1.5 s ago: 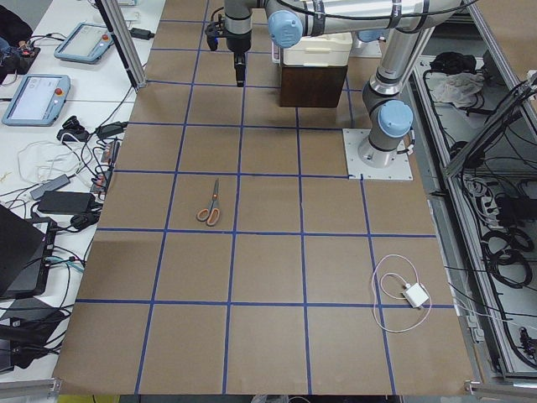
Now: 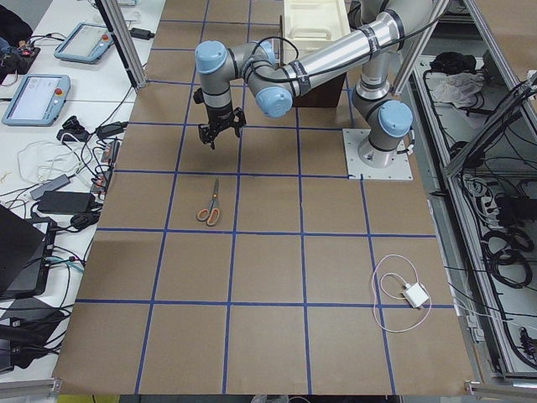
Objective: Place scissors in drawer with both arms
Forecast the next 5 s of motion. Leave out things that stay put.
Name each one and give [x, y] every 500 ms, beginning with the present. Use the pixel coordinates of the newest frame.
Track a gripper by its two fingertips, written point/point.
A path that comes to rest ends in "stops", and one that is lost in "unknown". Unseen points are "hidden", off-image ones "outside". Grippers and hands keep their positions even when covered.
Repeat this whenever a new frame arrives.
orange-handled scissors: [211, 207] [211, 207] [211, 207] [211, 207] [211, 207] [211, 207] [210, 206] [209, 205] [207, 199] [206, 174] [204, 149]
robot's left gripper: [214, 149]/[237, 138] [206, 167]/[231, 162] [202, 187]/[226, 186] [199, 194]/[222, 196] [197, 195]/[220, 198] [201, 200]/[222, 202] [203, 202]/[222, 204] [207, 203]/[218, 204] [207, 199]/[214, 200] [204, 173]/[212, 174] [204, 144]/[212, 146]
robot's right gripper: [253, 2]/outside [255, 3]/outside [259, 8]/[243, 1] [259, 14]/[240, 10] [261, 26]/[241, 25] [264, 33]/[244, 35] [268, 40]/[249, 44] [273, 45]/[254, 50] [274, 47]/[256, 53] stops

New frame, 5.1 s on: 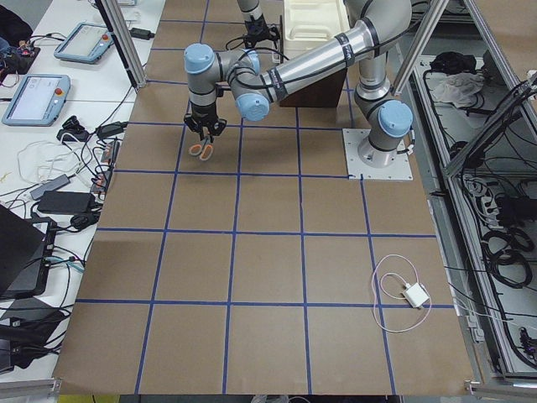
wooden drawer with white handle: [300, 55] [300, 55] [300, 55] [297, 55] [293, 55] [291, 55] [290, 55] [287, 55] [283, 55] [278, 55] [274, 55]
robot's right gripper: [275, 50]/[257, 56] [275, 52]/[257, 58] [273, 52]/[255, 58] [272, 52]/[254, 58] [266, 49]/[247, 54] [263, 49]/[245, 54] [263, 51]/[245, 56] [261, 53]/[242, 58] [256, 55]/[237, 59] [252, 55]/[234, 59] [246, 56]/[228, 59]

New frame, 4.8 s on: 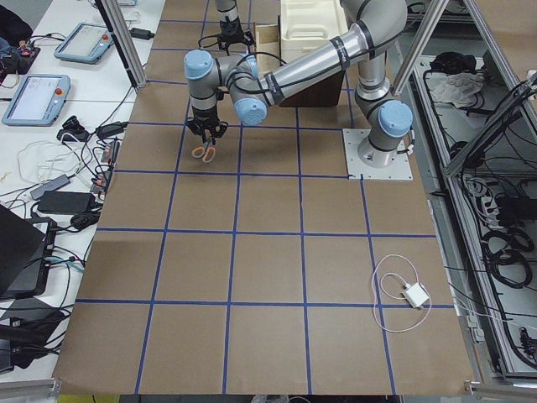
orange-handled scissors: [206, 144] [206, 145] [207, 146] [207, 146] [207, 146] [207, 146] [208, 145] [208, 145] [208, 127] [213, 104] [220, 82]
wooden drawer with white handle: [275, 55] [270, 55] [267, 55] [265, 55] stops
robot's left gripper: [206, 143]/[214, 144] [206, 143]/[214, 144] [207, 144]/[215, 145] [207, 144]/[215, 145] [207, 145]/[215, 146] [207, 144]/[215, 145] [207, 145]/[215, 146] [208, 144]/[215, 145] [206, 127]/[214, 128] [209, 103]/[217, 104] [215, 81]/[223, 82]
robot's right gripper: [249, 55]/[230, 58] [243, 56]/[224, 59] [240, 56]/[221, 58] [236, 57]/[217, 59] [236, 58]/[217, 59] [236, 59]/[217, 60] [235, 55]/[216, 56] [237, 40]/[216, 40] [240, 7]/[220, 4] outside outside

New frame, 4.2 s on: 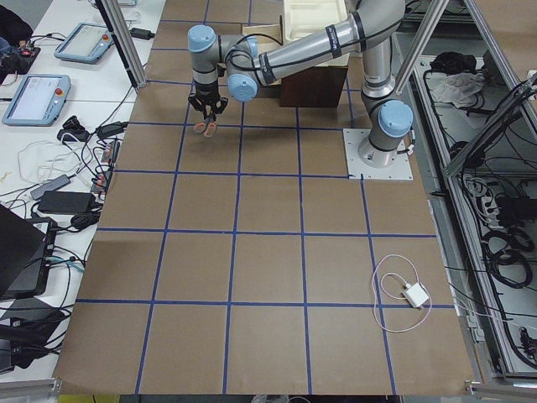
orange-handled scissors: [208, 120] [215, 98] [222, 75] [235, 61] [248, 54] [260, 52] [263, 56] [264, 60] [264, 64] stops
robot's left gripper: [207, 120]/[215, 121] [211, 96]/[218, 97] [218, 74]/[226, 76] [233, 60]/[240, 61] [247, 53]/[254, 54] [258, 53]/[265, 54] [261, 58]/[268, 58] [260, 57]/[269, 57] [250, 51]/[262, 51] [233, 42]/[246, 39] [216, 58]/[227, 49]

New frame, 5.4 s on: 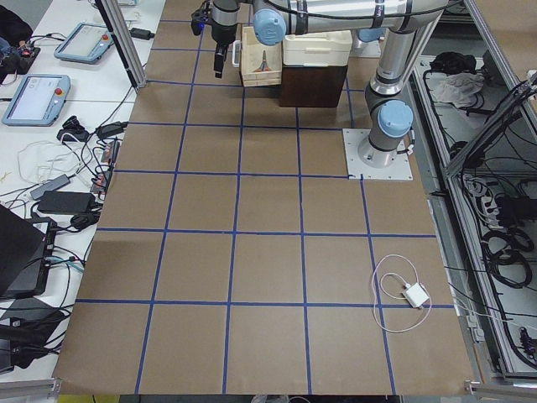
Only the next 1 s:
robot's left gripper: [218, 78]/[223, 61] [230, 83]/[230, 66] [240, 81]/[239, 64]

